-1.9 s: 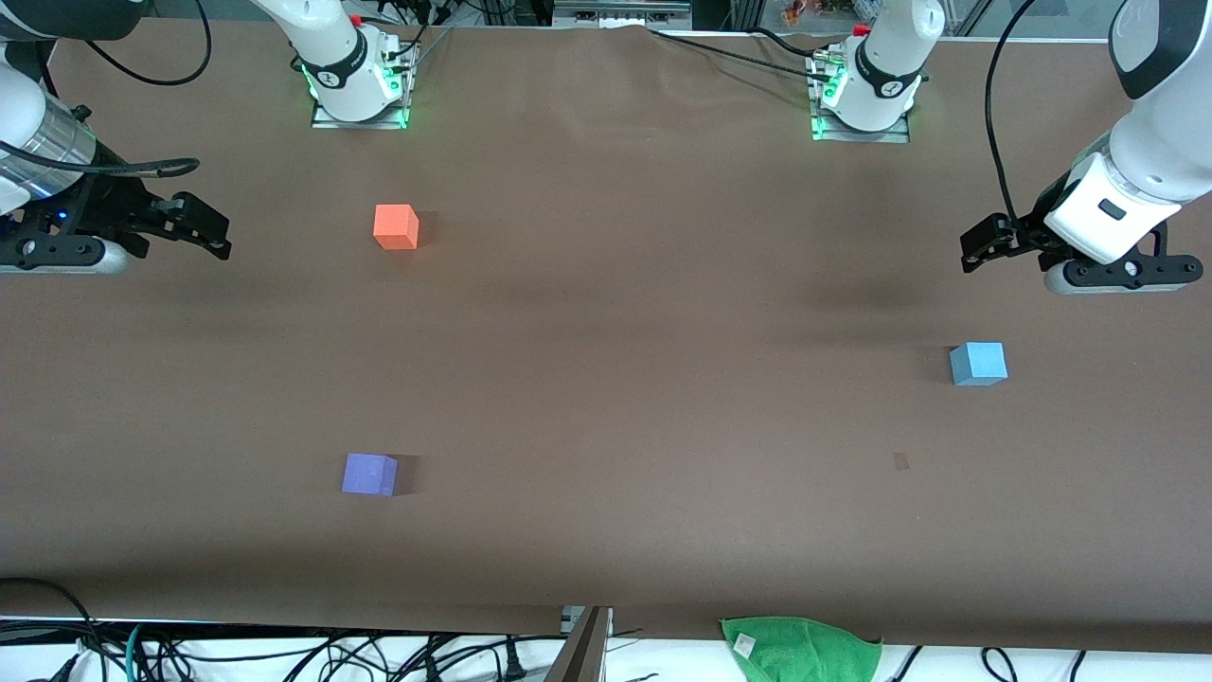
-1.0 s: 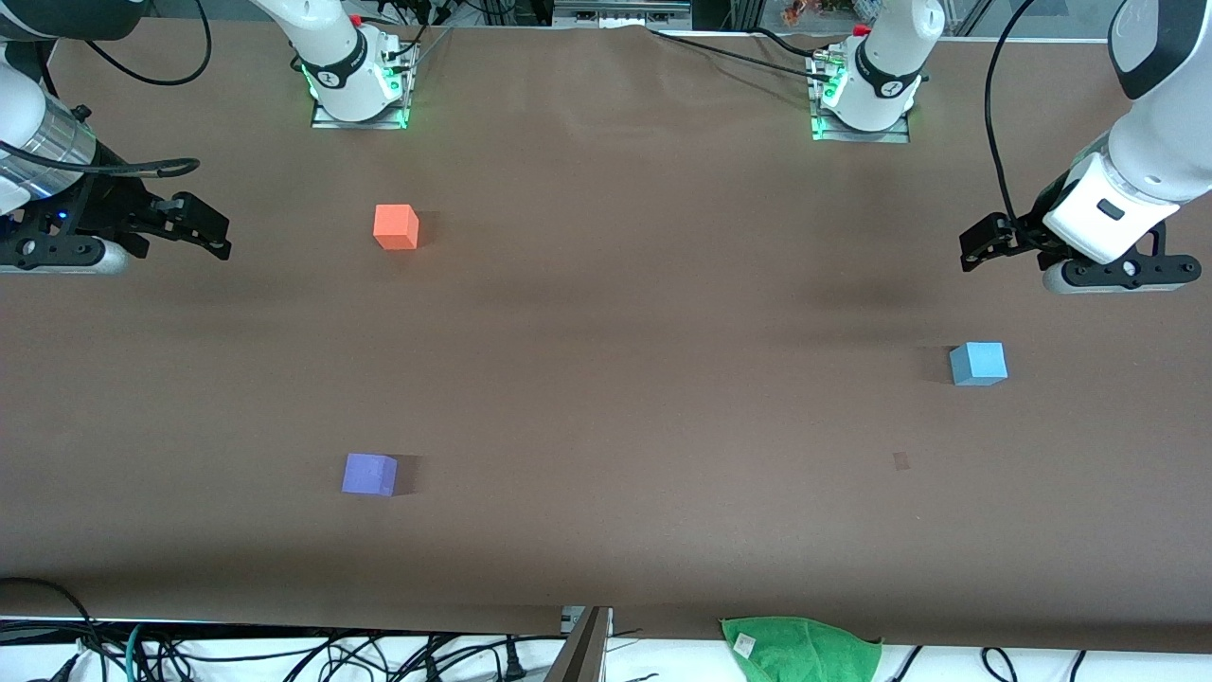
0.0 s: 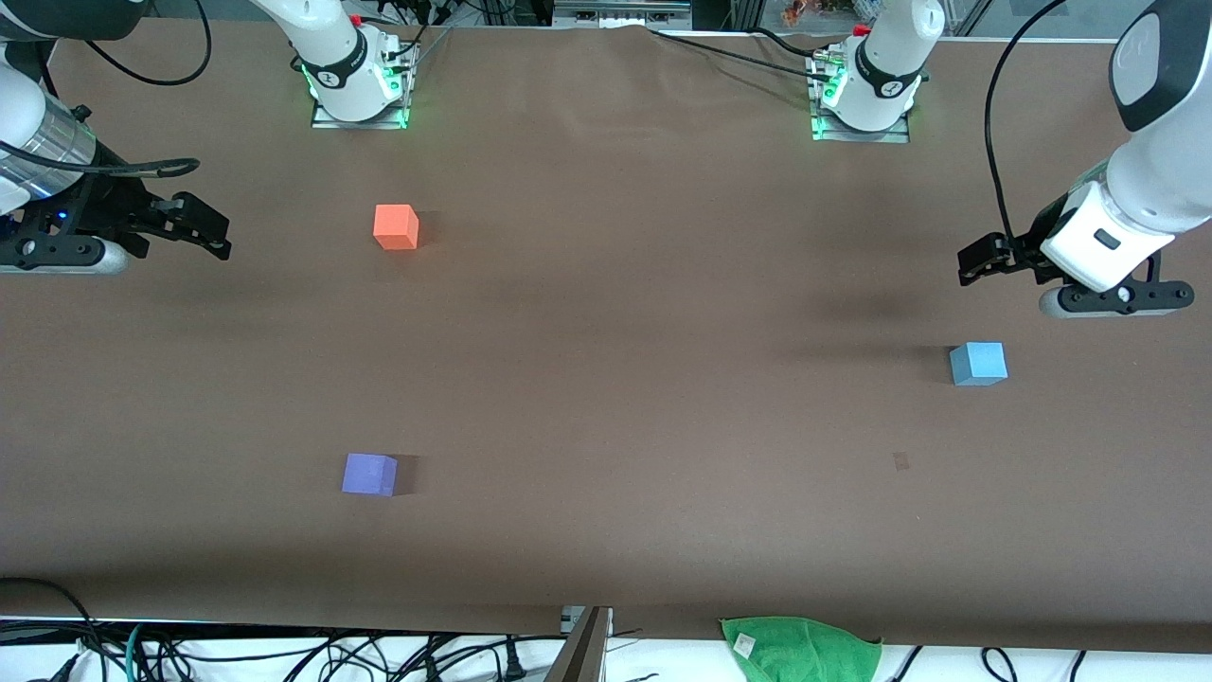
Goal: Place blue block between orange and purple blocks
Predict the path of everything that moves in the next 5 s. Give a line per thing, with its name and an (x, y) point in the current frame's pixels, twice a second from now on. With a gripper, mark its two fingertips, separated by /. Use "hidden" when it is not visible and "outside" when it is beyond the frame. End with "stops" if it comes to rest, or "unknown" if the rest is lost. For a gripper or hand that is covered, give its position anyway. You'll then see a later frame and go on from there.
light blue block: (979, 364) (979, 364) (979, 364) (979, 364) (979, 364) (979, 364) (976, 367) (892, 339) hidden hidden hidden
robot's left gripper: (963, 279)/(1033, 276) (971, 291)/(1038, 287) (982, 304)/(1041, 304) (969, 343)/(1026, 345) (966, 361)/(1019, 365) (951, 362)/(1000, 367) (958, 365)/(989, 369) (896, 330)/(931, 341) (737, 297)/(771, 306) (647, 304)/(678, 309) (628, 309)/(659, 313)
robot's right gripper: (149, 251)/(223, 252) (143, 251)/(217, 253) (142, 251)/(217, 253) (143, 251)/(217, 253) (143, 251)/(217, 253) (143, 250)/(217, 253) (143, 250)/(217, 253) (143, 250)/(217, 253) (142, 251)/(216, 253) (131, 253)/(205, 257) (152, 275)/(222, 279)

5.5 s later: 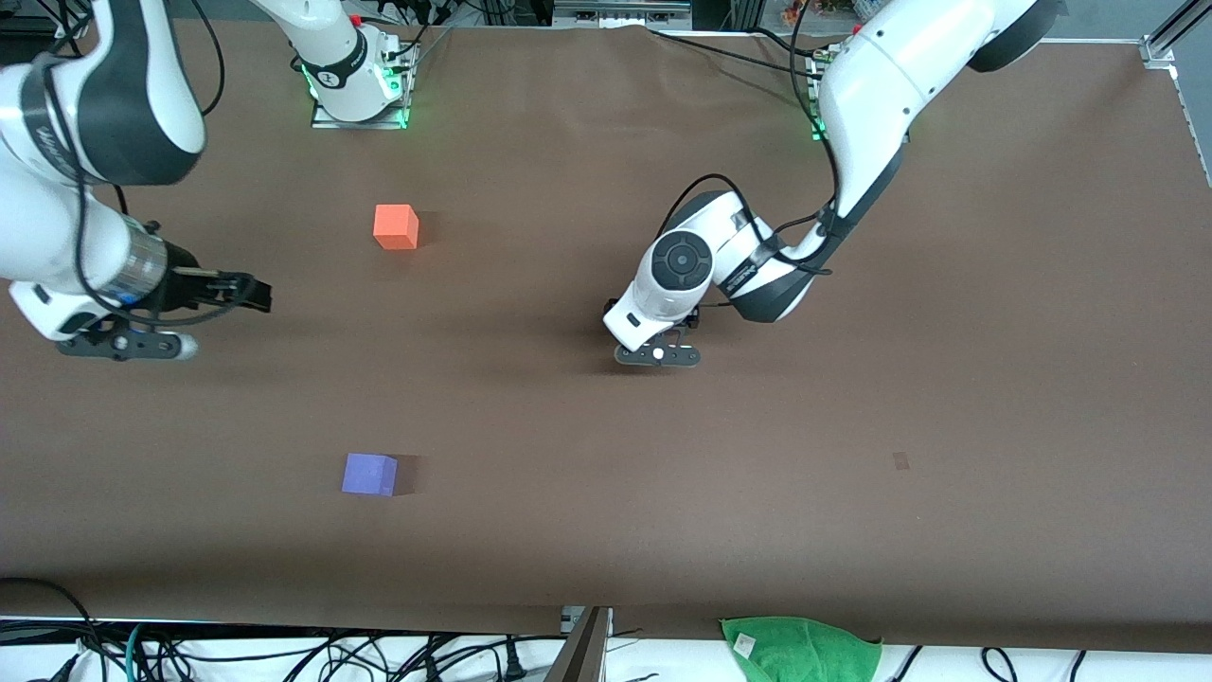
light blue block: hidden (648, 314) (648, 314) (648, 314) (648, 314) (648, 320) (576, 354) (416, 365) (391, 339) stops
robot's left gripper: (621, 321)/(670, 324) (694, 348)/(753, 342) (818, 380)/(881, 365) (933, 361)/(998, 353) (963, 293)/(1036, 286) (993, 249)/(1072, 245) (993, 224)/(1070, 223) (983, 231)/(1058, 231) (975, 242)/(1050, 243) stops
robot's right gripper: (200, 301)/(265, 304) (322, 311)/(381, 313) (517, 323)/(569, 339) (606, 325)/(653, 342) (618, 318)/(665, 330) (624, 320)/(662, 328) (575, 367)/(606, 369) (394, 375)/(427, 372) (376, 343)/(406, 342) (361, 345)/(409, 347) (296, 287)/(356, 289)

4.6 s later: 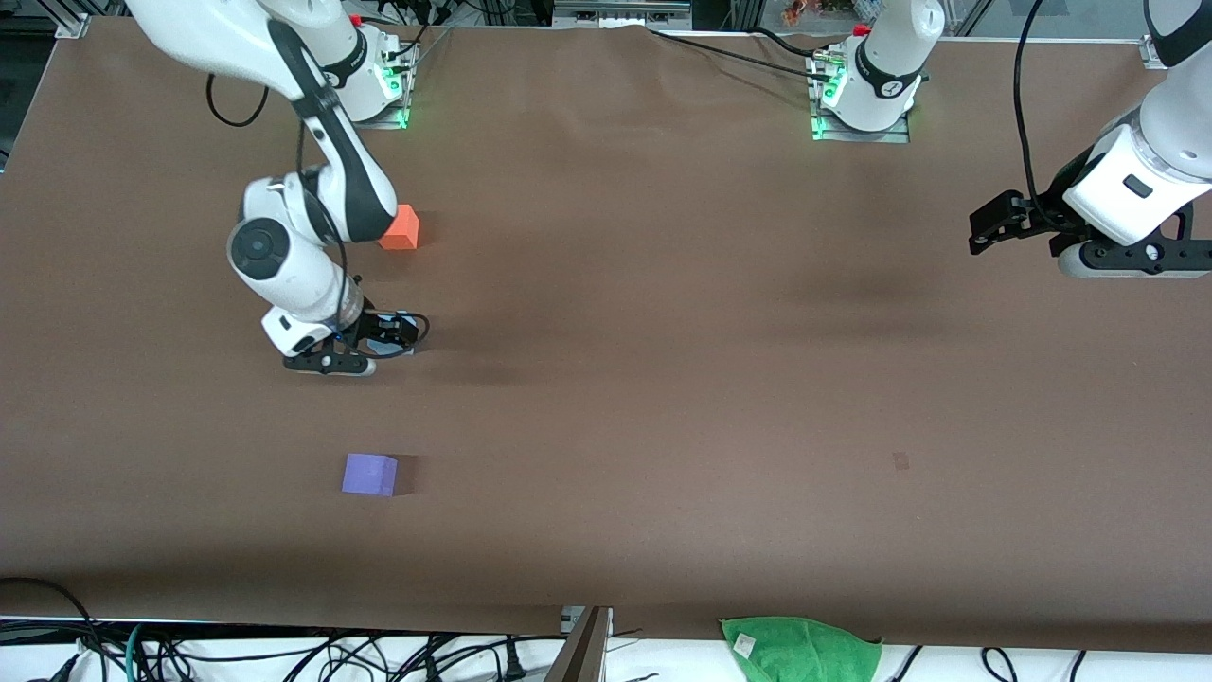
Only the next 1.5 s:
robot's right gripper: (356, 342)/(405, 345) (273, 266)/(336, 269) (201, 216)/(271, 217) (184, 226)/(256, 219)

